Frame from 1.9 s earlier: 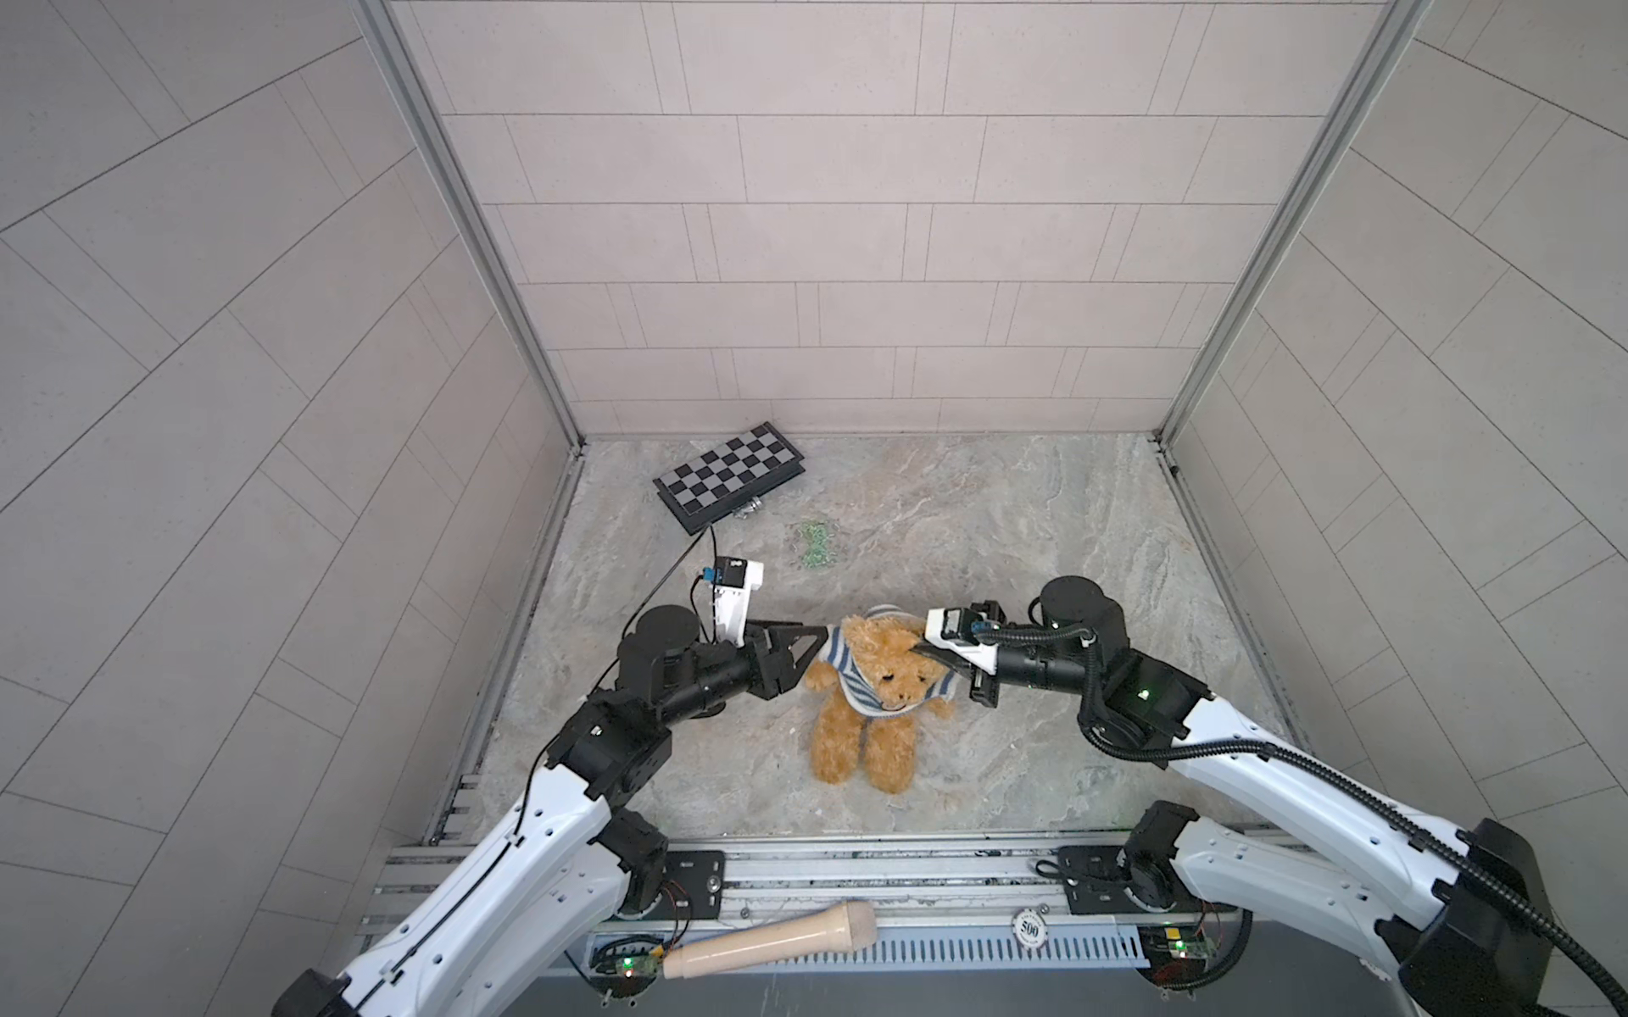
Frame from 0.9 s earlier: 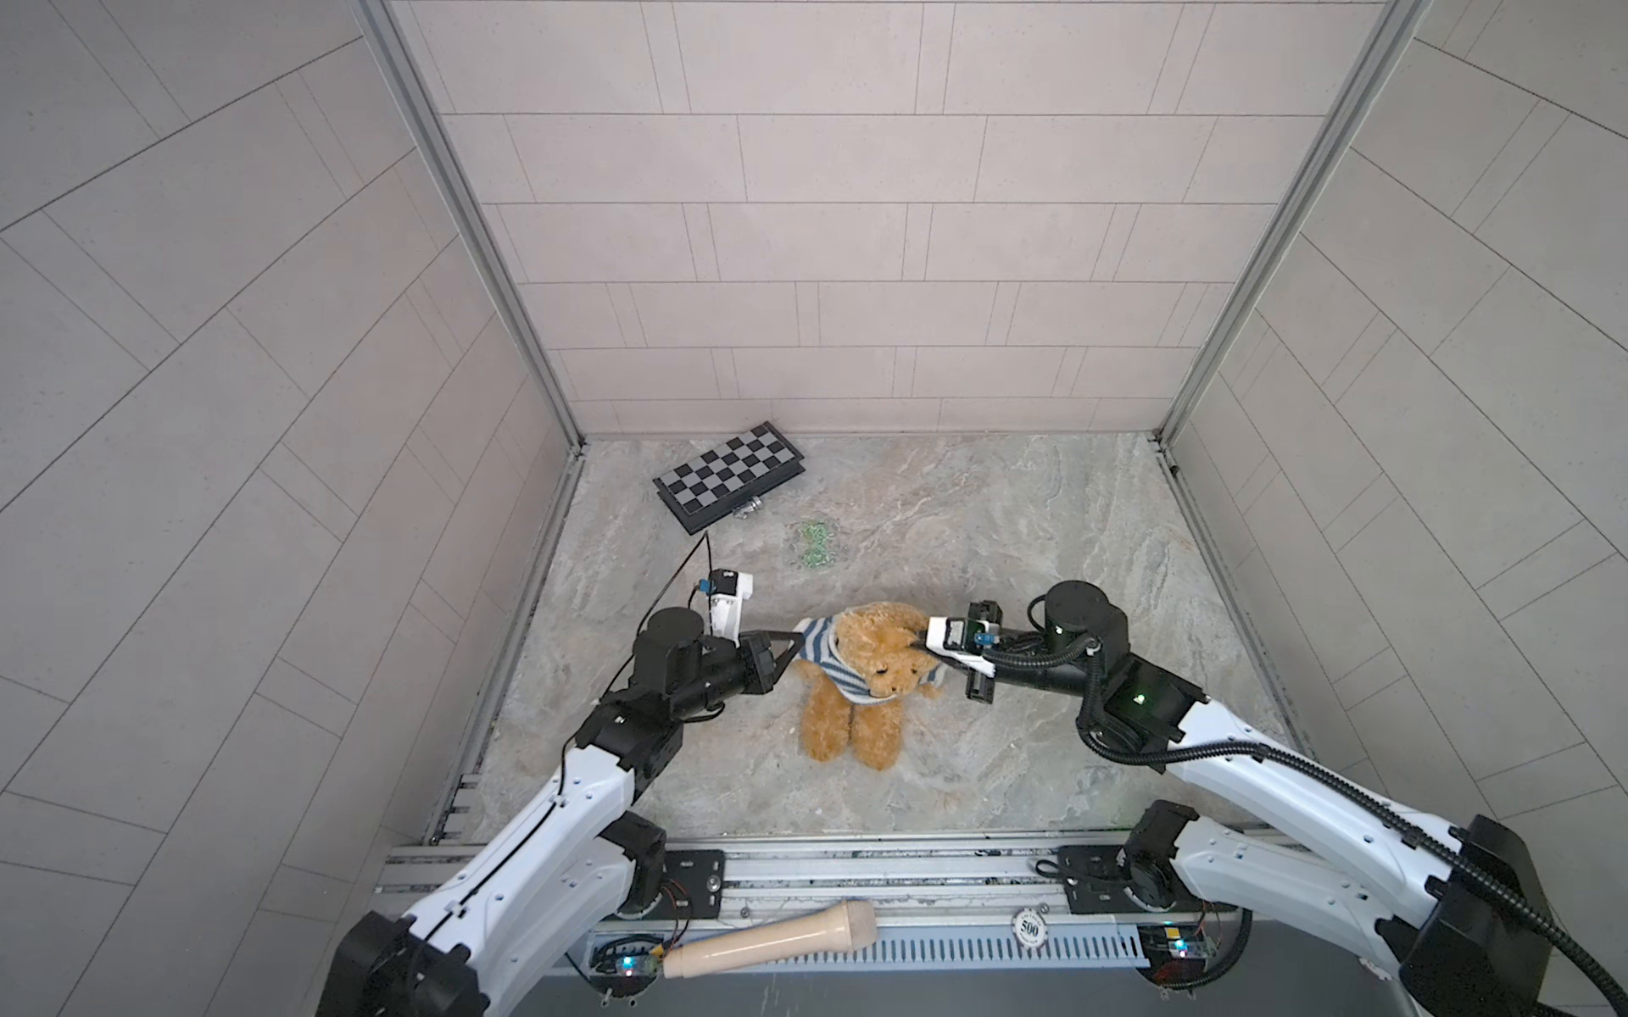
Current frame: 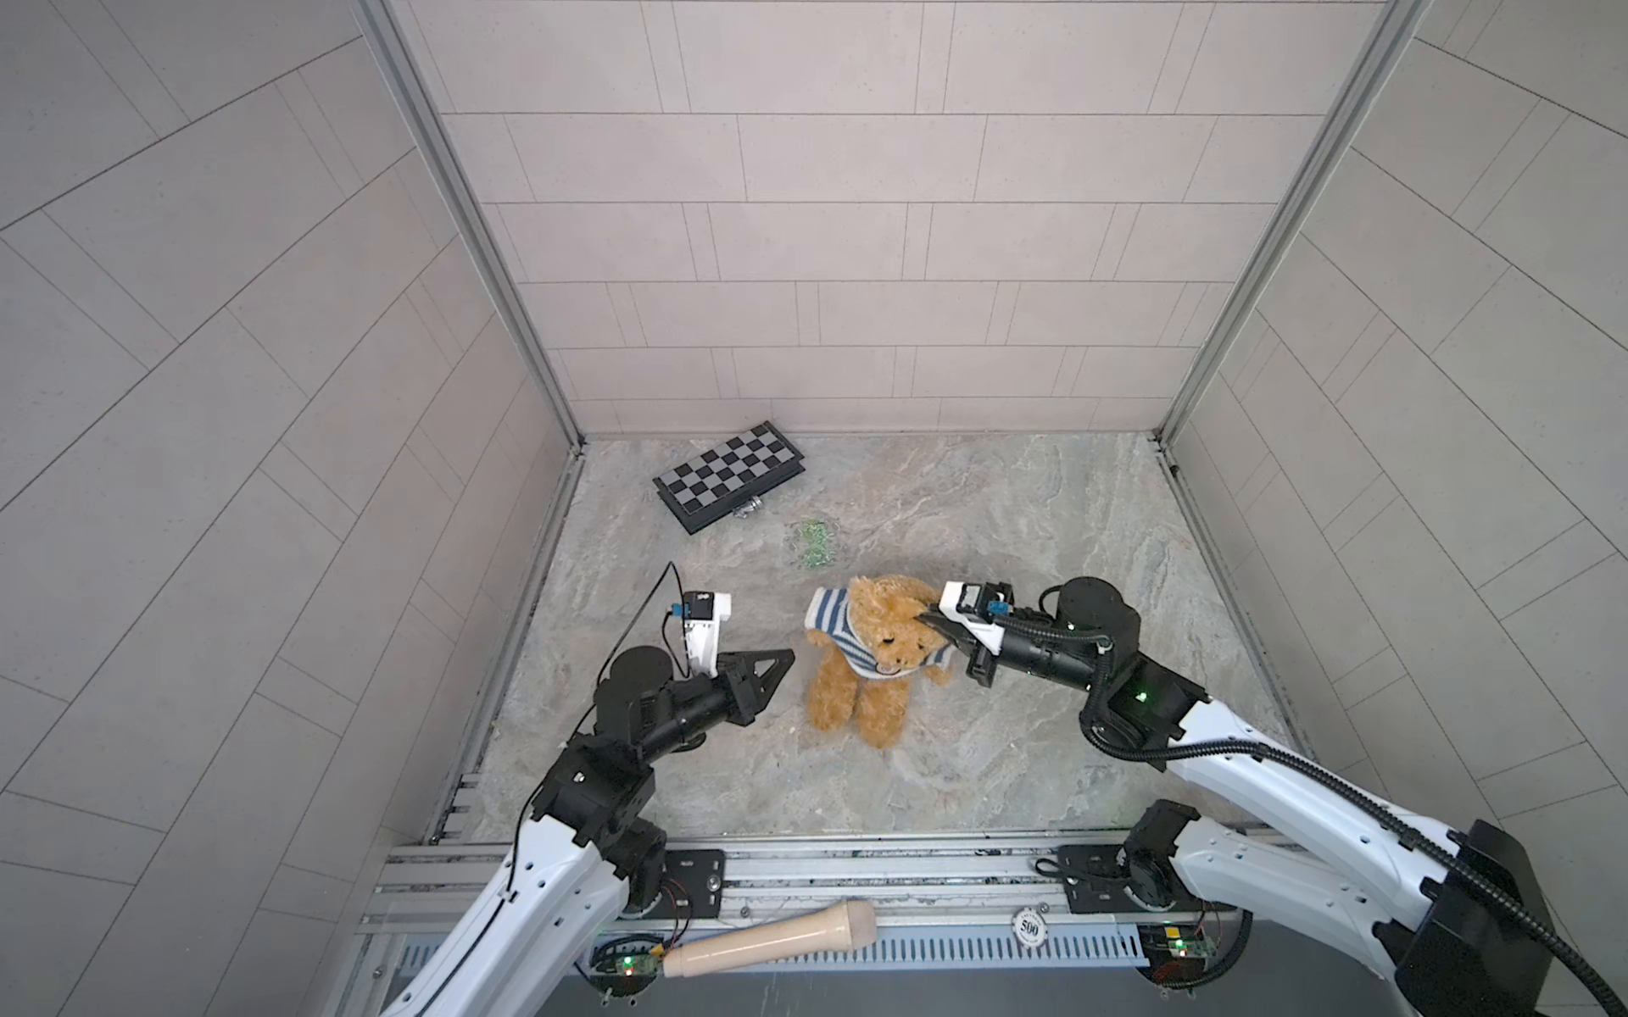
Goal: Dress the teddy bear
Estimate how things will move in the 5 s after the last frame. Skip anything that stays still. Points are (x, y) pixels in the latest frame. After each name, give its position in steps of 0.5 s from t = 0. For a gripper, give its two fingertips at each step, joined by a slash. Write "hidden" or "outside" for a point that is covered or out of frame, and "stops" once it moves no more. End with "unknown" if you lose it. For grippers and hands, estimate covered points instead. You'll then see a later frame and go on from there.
brown teddy bear: (875, 656) (862, 671) (860, 661) (853, 655) (853, 661) (855, 677) stops
blue and white striped sweater: (867, 641) (852, 653) (847, 646) (845, 639) (847, 646) (852, 663) stops
left gripper: (794, 651)/(794, 659) (824, 659)/(827, 669) (819, 641)/(829, 659) (823, 632)/(831, 646) (824, 625)/(831, 638) (826, 616)/(831, 628) (836, 624)/(840, 633) (837, 640)/(846, 655) (812, 652)/(814, 661) (809, 656)/(812, 665) (820, 649)/(825, 661)
right gripper: (921, 610)/(918, 618) (918, 628)/(916, 636) (918, 631)/(916, 638) (923, 635)/(920, 642) stops

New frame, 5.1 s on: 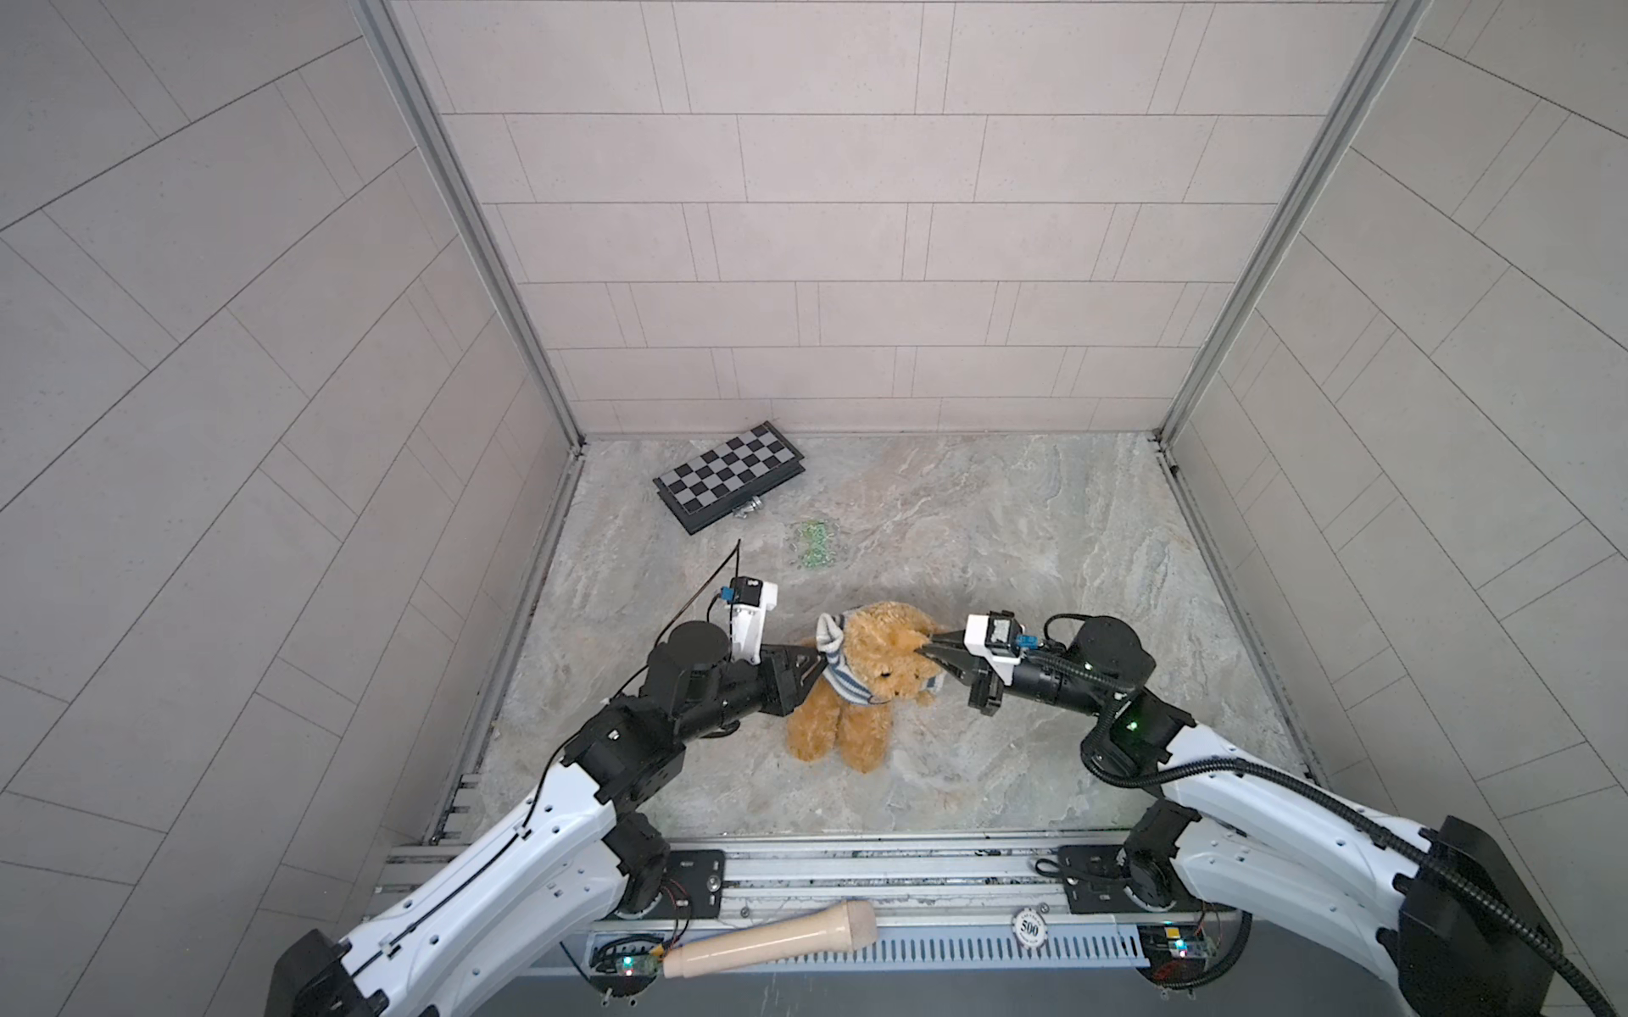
left gripper: (822, 648)/(827, 661) (817, 641)/(822, 653) (793, 659)/(793, 666) (788, 669)/(788, 677) (784, 672)/(784, 679) (788, 674)/(788, 681) (798, 657)/(798, 665) (799, 646)/(801, 654) stops
right gripper: (921, 643)/(918, 651) (921, 641)/(918, 648) (924, 638)/(922, 646) (929, 637)/(926, 644) (931, 630)/(929, 638) (933, 628)/(931, 636) (929, 619)/(926, 626) (931, 615)/(928, 623) (938, 615)/(935, 623) stops

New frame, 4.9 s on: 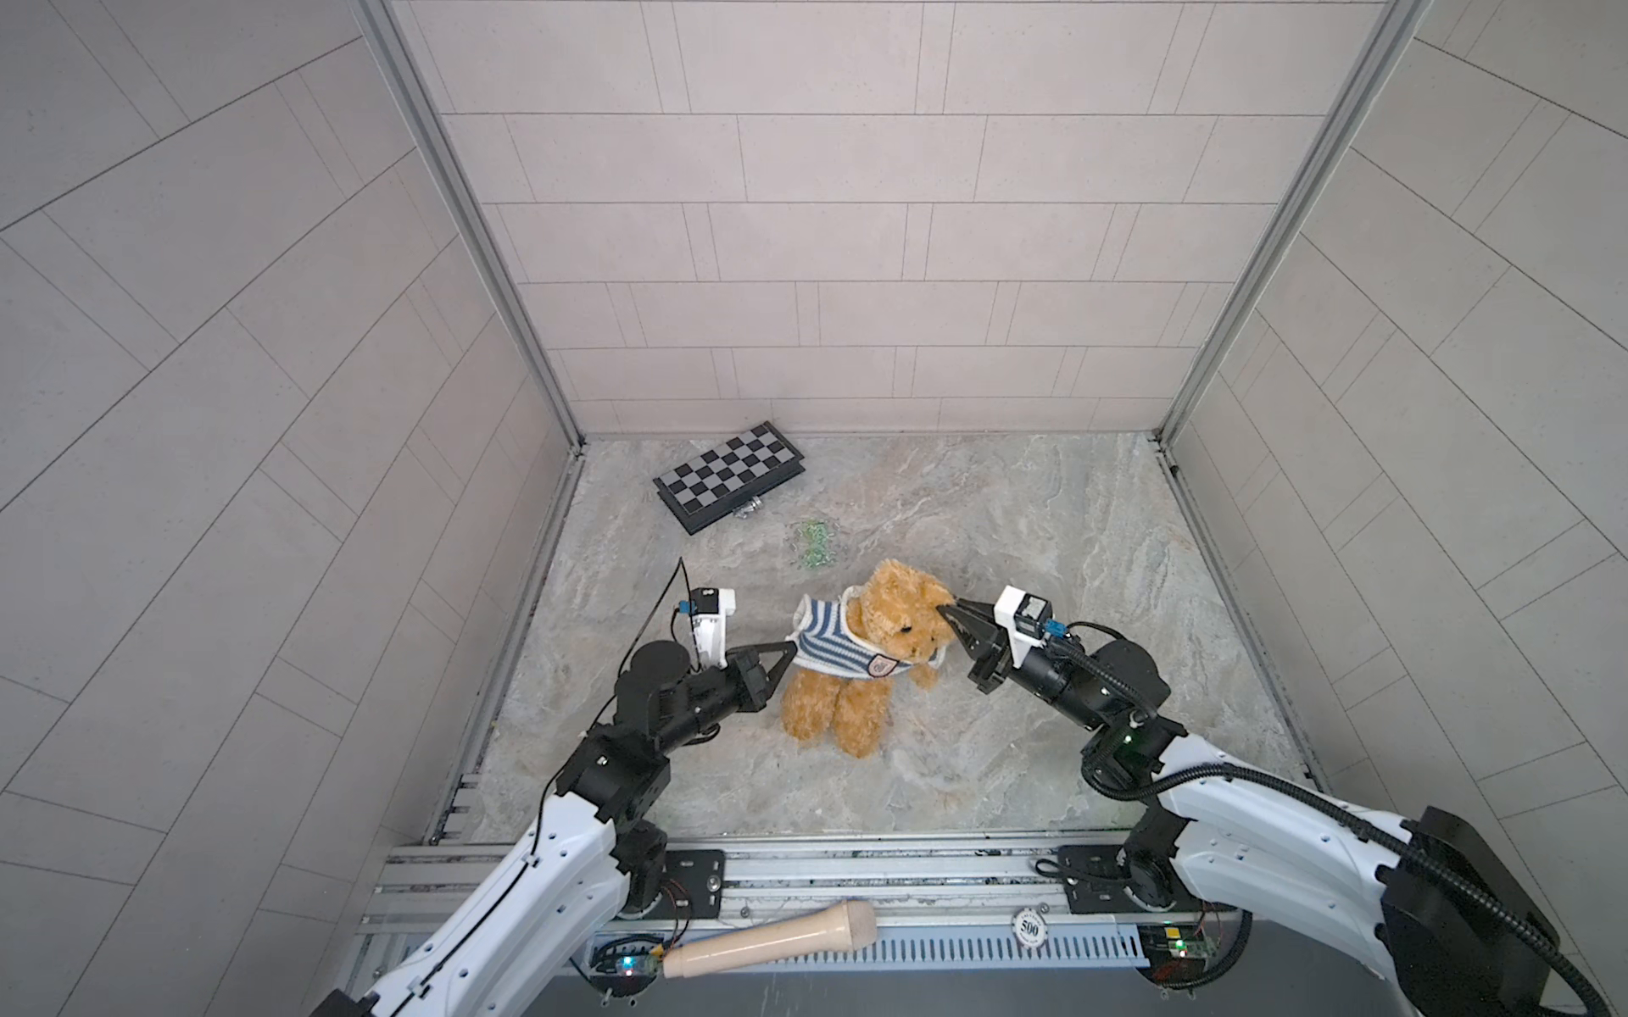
brown teddy bear: (865, 653) (888, 633) (871, 671) (863, 670) (848, 668) (849, 676) (851, 677) (871, 678) (884, 685) stops
blue and white striped sweater: (850, 638) (870, 623) (867, 664) (861, 666) (848, 668) (849, 677) (851, 679) (871, 677) stops
left gripper: (794, 641)/(796, 648) (784, 641)/(784, 648) (847, 619)/(847, 629) (866, 614)/(866, 624) (833, 613)/(833, 620) (839, 623)/(840, 631) (839, 624)/(845, 634) (836, 615)/(861, 640) (850, 613)/(881, 642) (869, 616)/(886, 634) (849, 613)/(851, 623)
right gripper: (941, 603)/(939, 610) (936, 605)/(933, 613) (915, 627)/(909, 635) (907, 631)/(900, 642) (921, 623)/(909, 651) (922, 638)/(910, 661) (915, 644)/(906, 658) (914, 634)/(907, 644) (908, 633)/(903, 641) (899, 642)/(893, 650) (912, 635)/(905, 644)

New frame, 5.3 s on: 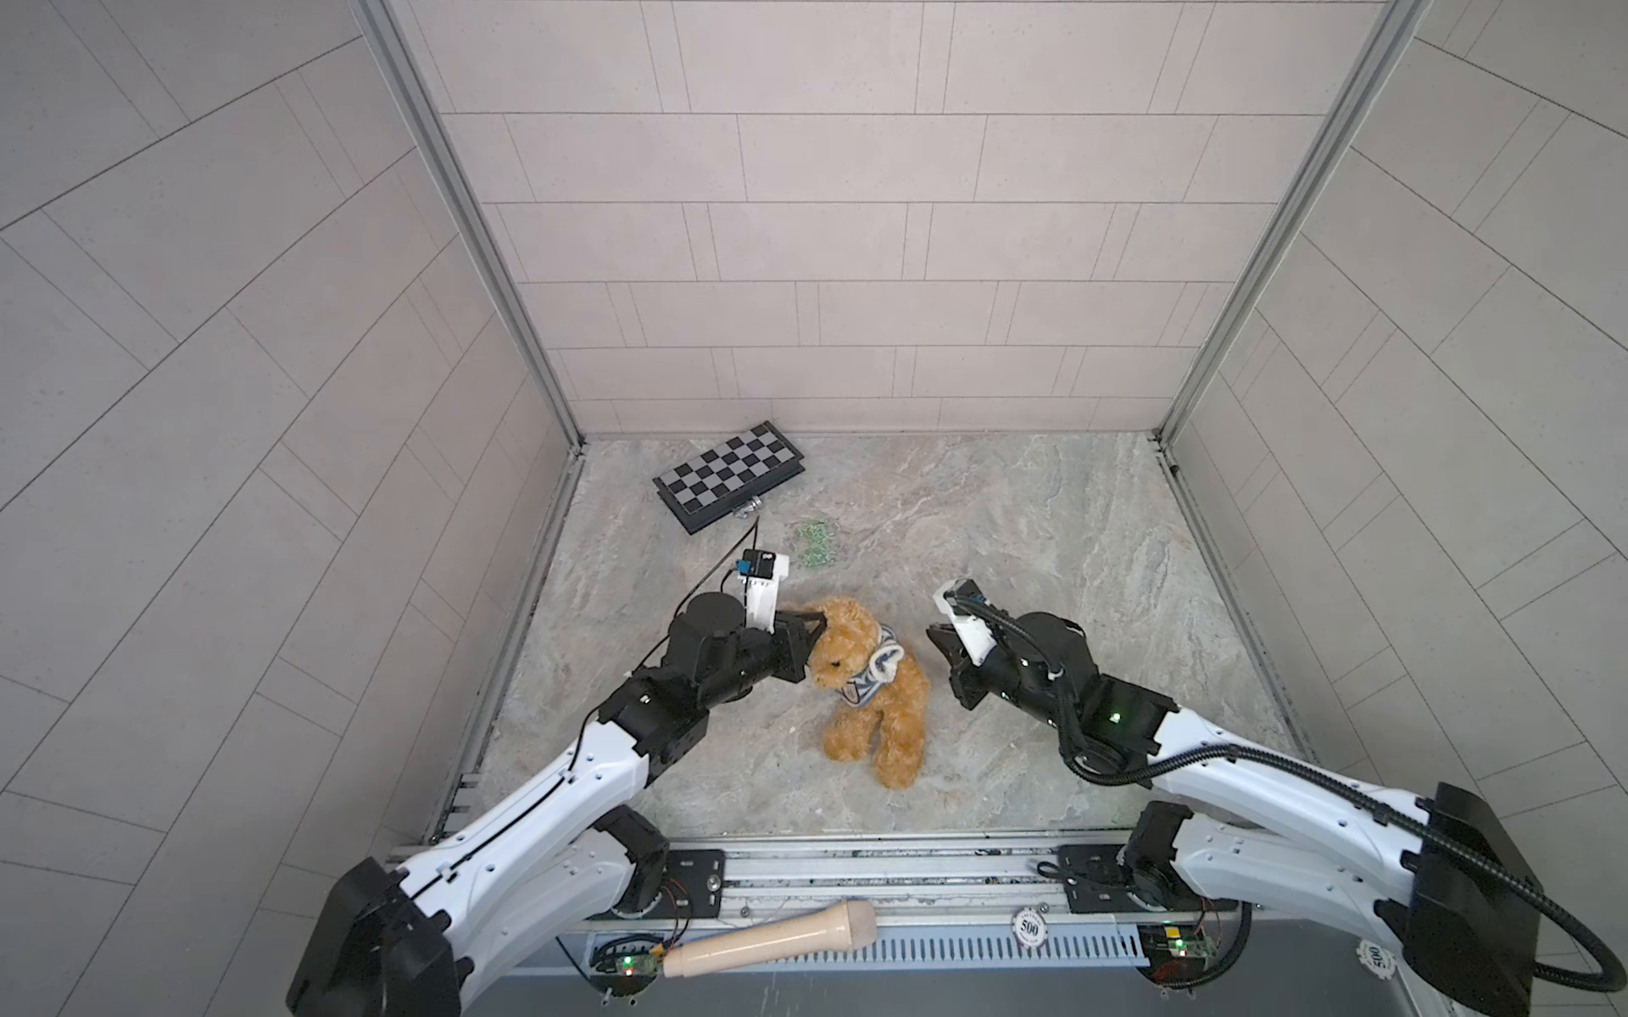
brown teddy bear: (870, 686) (857, 681) (853, 676) (852, 672) (853, 670) (855, 669) (856, 668) (859, 664) (867, 659) stops
blue and white striped sweater: (872, 671) (850, 661) (844, 657) (841, 656) (839, 655) (839, 653) (840, 653) (848, 652) (872, 646) (893, 643) (880, 638)
left gripper: (824, 613)/(827, 623) (789, 605)/(791, 615) stops
right gripper: (933, 623)/(926, 631) (921, 666)/(913, 674) (860, 676)/(852, 687) (849, 669)/(840, 682) (857, 659)/(848, 671) (858, 654)/(851, 663) (863, 649)/(856, 655) (884, 645)/(879, 650) (928, 636)/(923, 641) (956, 633)/(951, 638) (916, 633)/(911, 638)

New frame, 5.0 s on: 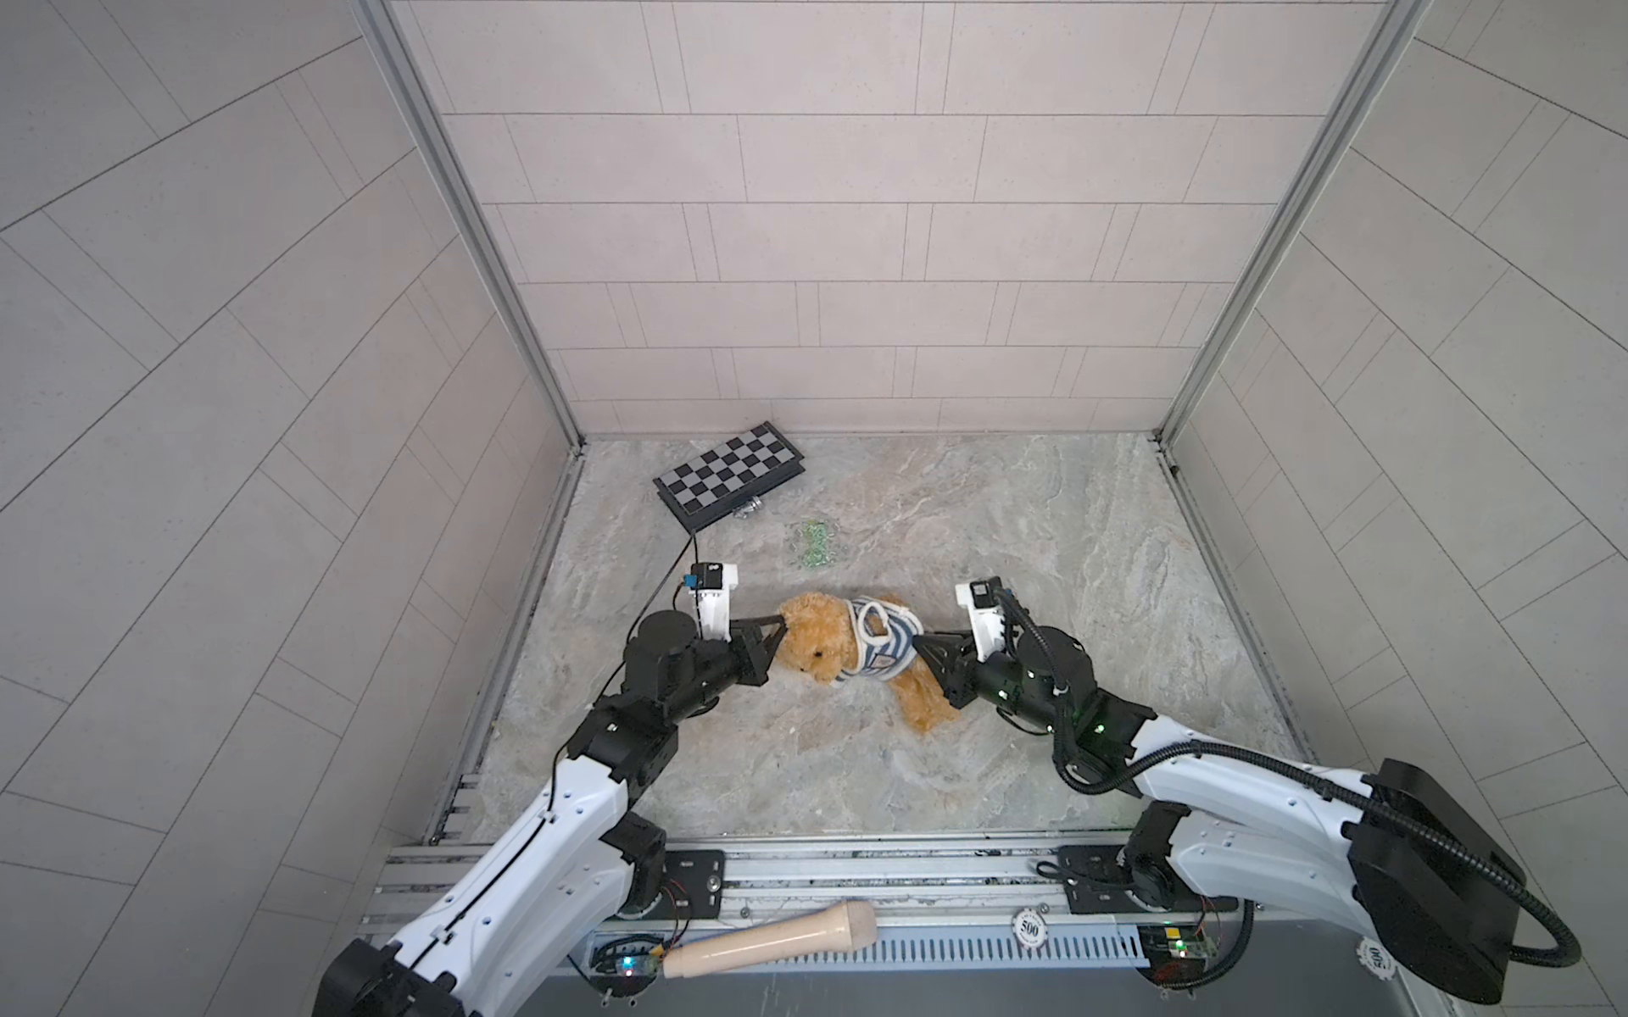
brown teddy bear: (872, 653) (884, 660) (891, 664) (893, 666) (896, 666) (901, 667) (904, 658) (905, 606) (901, 629) (900, 643) (902, 642)
blue and white striped sweater: (880, 638) (888, 645) (894, 649) (895, 651) (902, 650) (913, 650) (918, 643) (924, 591) (909, 622) (906, 641) (914, 640)
left gripper: (784, 615)/(786, 623) (792, 622)/(794, 629) (797, 625)/(800, 633) (799, 625)/(801, 633) (801, 627)/(803, 634) (805, 630)/(807, 638) (813, 621)/(817, 629) (846, 576)/(849, 584) (840, 643)/(845, 651) (838, 683)/(843, 691) (838, 678)/(844, 686)
right gripper: (916, 633)/(911, 638) (917, 611)/(908, 622) (919, 603)/(906, 618) (920, 616)/(909, 627) (930, 618)/(924, 625) (948, 621)/(943, 628) (954, 617)/(949, 625) (966, 585)/(961, 593) (960, 625)/(955, 632) (963, 646)/(958, 654) (974, 642)/(969, 650)

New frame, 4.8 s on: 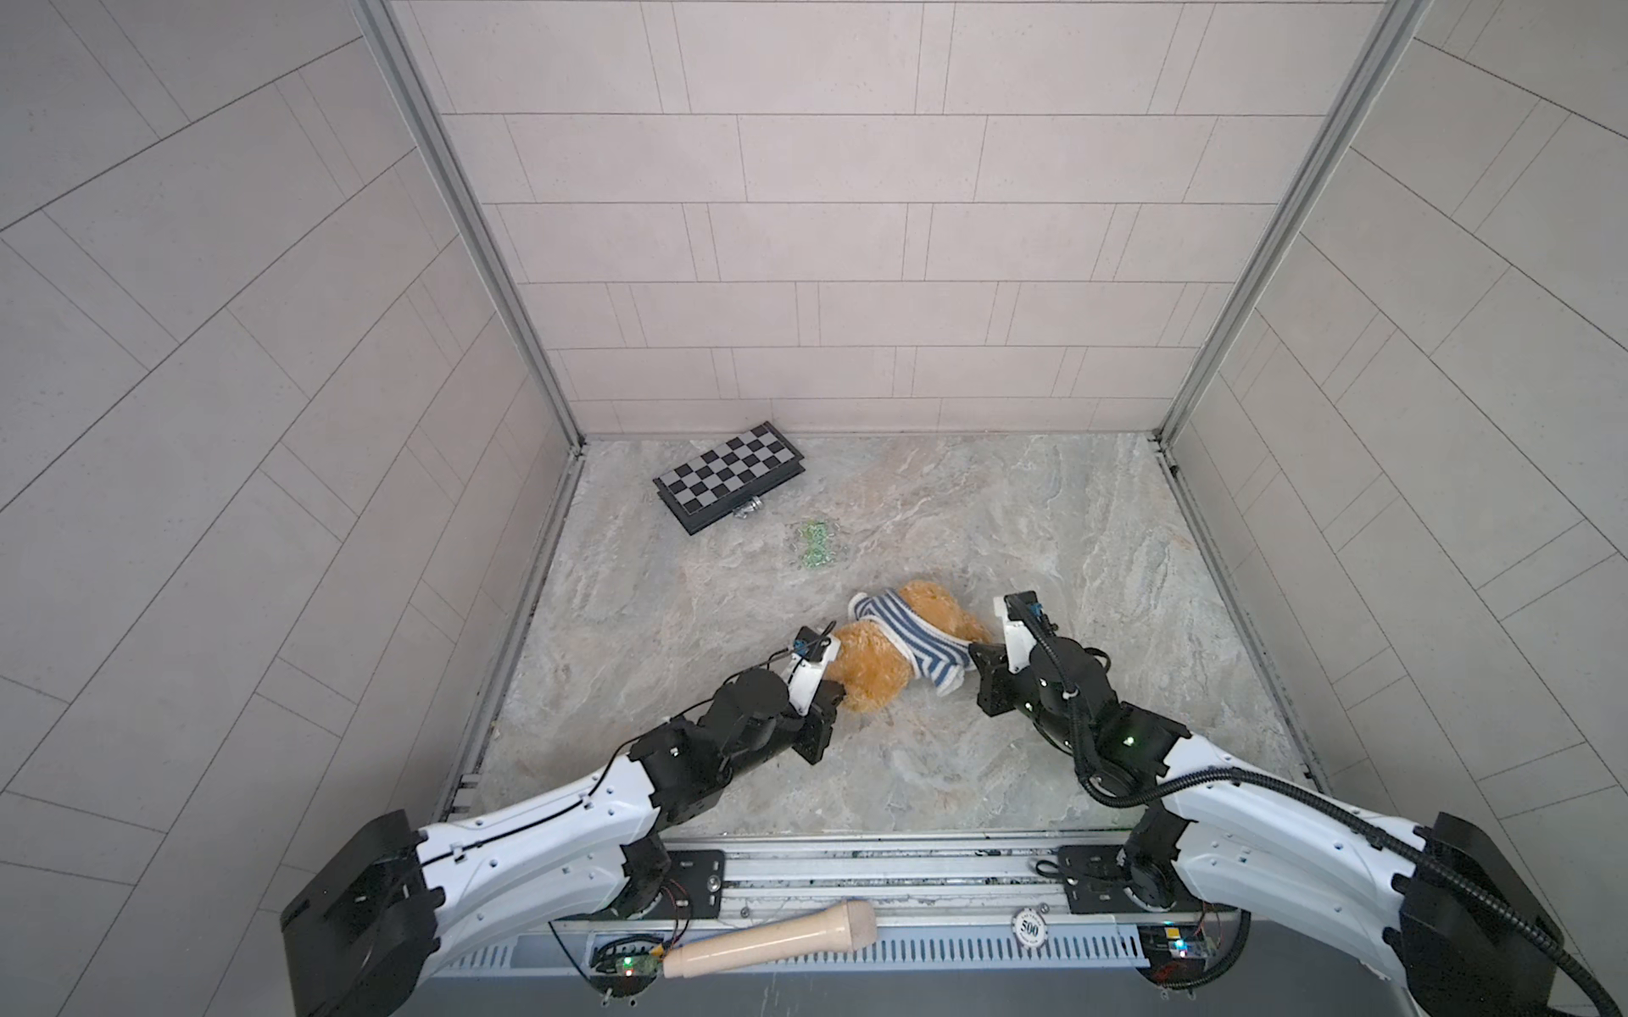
blue and white striped sweater: (913, 641) (916, 638) (906, 642) (899, 643) (895, 644) (893, 645) (898, 642) (901, 641) (902, 641) (896, 637) (880, 628)
left gripper: (839, 681)/(845, 689) (837, 674)/(842, 681) (829, 684)/(834, 691) (823, 684)/(828, 692) (821, 685)/(826, 693) (819, 688)/(824, 696) (821, 684)/(826, 692) (820, 666)/(825, 674) (816, 641)/(821, 648) (815, 606)/(820, 614) (819, 557)/(824, 567)
right gripper: (972, 643)/(967, 651) (977, 641)/(972, 648) (965, 643)/(960, 650) (960, 615)/(942, 629) (927, 590)/(906, 606) (903, 603)/(889, 616) (910, 598)/(900, 608) (928, 587)/(916, 598) (949, 573)/(928, 590) (951, 578)/(926, 600) (923, 610)/(900, 638)

